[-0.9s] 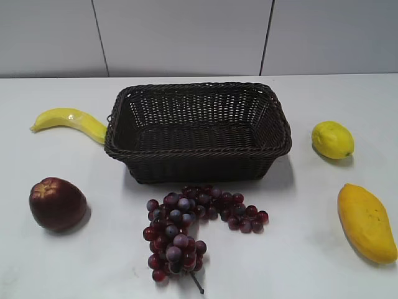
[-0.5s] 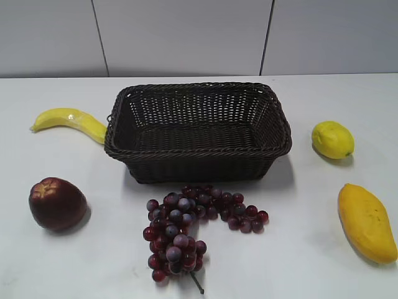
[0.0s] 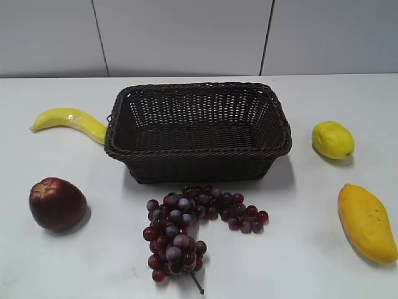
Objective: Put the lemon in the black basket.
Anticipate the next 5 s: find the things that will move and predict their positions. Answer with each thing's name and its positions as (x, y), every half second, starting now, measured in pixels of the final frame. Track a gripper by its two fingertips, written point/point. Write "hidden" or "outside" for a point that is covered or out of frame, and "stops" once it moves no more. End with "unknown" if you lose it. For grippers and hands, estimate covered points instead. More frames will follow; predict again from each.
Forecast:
yellow lemon: (333, 140) (333, 140) (333, 140) (333, 140) (333, 141) (295, 130) (250, 118) (206, 107) (205, 117) (204, 126) (203, 134)
robot's right gripper: outside outside (374, 108)/outside (331, 119)/(367, 115) (314, 143)/(345, 138) (314, 140)/(342, 135) (261, 64)/(288, 61) (188, 120)/(213, 109) (195, 127)/(222, 113) outside outside

